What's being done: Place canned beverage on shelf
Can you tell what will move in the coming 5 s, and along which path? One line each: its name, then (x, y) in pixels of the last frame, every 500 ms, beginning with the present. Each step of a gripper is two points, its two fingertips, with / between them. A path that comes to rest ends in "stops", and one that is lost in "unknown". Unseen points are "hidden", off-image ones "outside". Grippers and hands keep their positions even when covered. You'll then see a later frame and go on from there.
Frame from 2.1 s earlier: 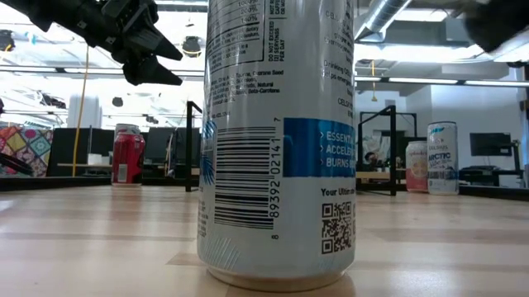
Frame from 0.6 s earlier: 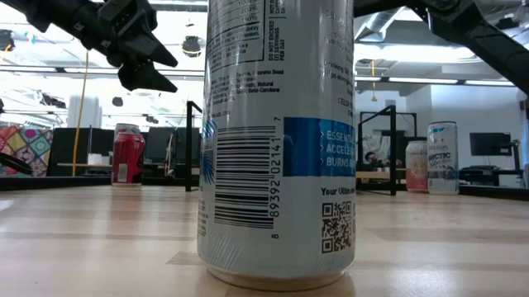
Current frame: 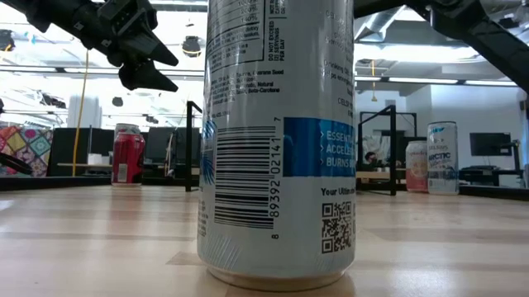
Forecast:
robot's right gripper: (315, 128)/(322, 136) (318, 125)/(325, 132) (318, 125)/(326, 133) (317, 125)/(326, 133) (321, 97)/(326, 107) (328, 103)/(310, 108) (331, 121)/(312, 126) (338, 140)/(319, 144) (318, 141)/(314, 143) (288, 135)/(305, 142) (289, 134)/(306, 142)

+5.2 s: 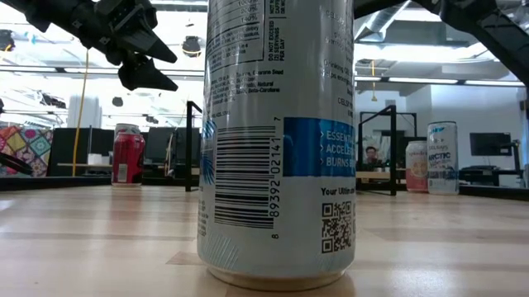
robot's right gripper: (287, 134)/(305, 142) (280, 109)/(298, 119) (320, 94)/(328, 97) (323, 145)/(324, 145) (292, 142)/(292, 142) (290, 144)/(290, 144) (267, 128)/(267, 128) (264, 123)/(264, 123) (267, 119)/(267, 119) (285, 122)/(285, 122) (280, 141)/(280, 141)

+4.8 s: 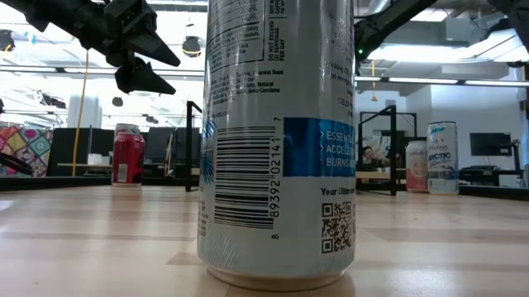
robot's left gripper: (176, 90)/(180, 64) (176, 90)/(180, 64) (176, 90)/(180, 64) (176, 90)/(180, 64) (176, 90)/(180, 64) (176, 91)/(180, 63) (172, 72)/(173, 41) (170, 54)/(167, 24) (172, 75)/(174, 48) (196, 76)/(201, 41) (217, 55)/(220, 28)
robot's right gripper: (282, 138)/(282, 138) (274, 138)/(274, 138) (266, 130)/(266, 130) (266, 129)/(266, 129) (267, 128)/(267, 128) (267, 128)/(267, 128) (278, 88)/(278, 88) (338, 19)/(338, 19) (339, 2)/(339, 2) (326, 14)/(326, 14) (337, 30)/(337, 30)

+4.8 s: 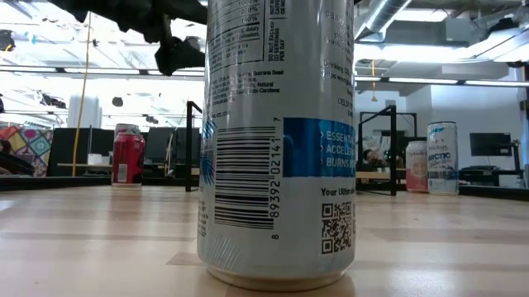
robot's left gripper: (218, 61)/(219, 23) (216, 50)/(218, 38) (206, 18)/(206, 17) (188, 10)/(188, 10) (188, 16)/(188, 16) (188, 15)/(188, 15) (185, 9)/(185, 9) (169, 4)/(169, 4) (168, 3)/(168, 3) outside (166, 8)/(166, 8)
robot's right gripper: (322, 28)/(322, 28) (362, 26)/(362, 26) (374, 3)/(374, 3) outside outside outside (361, 3)/(361, 3) (360, 8)/(360, 8) (357, 11)/(357, 11) (370, 34)/(370, 34) (375, 76)/(377, 77)

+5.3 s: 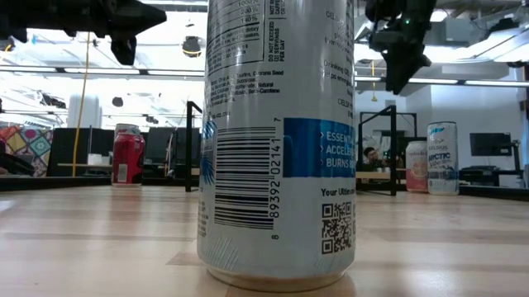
white and blue Celsius can: (442, 158) (442, 158) (442, 158) (442, 158) (441, 158) (436, 157) (418, 139) (383, 99) (360, 82) hidden hidden
robot's right gripper: (387, 101)/(392, 104) (409, 119)/(426, 119) (419, 130)/(437, 126) (434, 139)/(447, 133) (435, 148)/(448, 144) (434, 147)/(445, 145) (419, 131)/(431, 131) (394, 78)/(407, 78) (350, 78)/(359, 81) (325, 107)/(331, 110) (327, 98)/(332, 102)

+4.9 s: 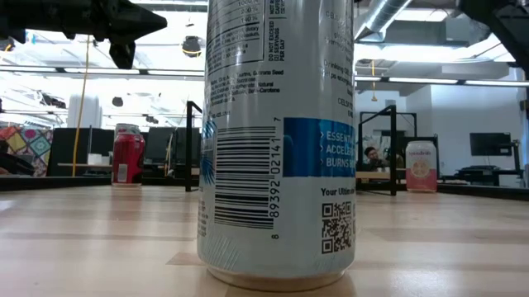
white and blue Celsius can: hidden hidden hidden (351, 128) (351, 129) (348, 131) (343, 134) (341, 134) hidden hidden hidden
robot's right gripper: (325, 101)/(330, 105) (340, 91)/(345, 96) (354, 112)/(358, 116) (356, 117)/(359, 120) (355, 117)/(359, 121) (355, 117)/(359, 121) (340, 118)/(344, 121) (338, 117)/(342, 119) (334, 117)/(339, 119) (329, 99)/(339, 100) (331, 99)/(352, 100)

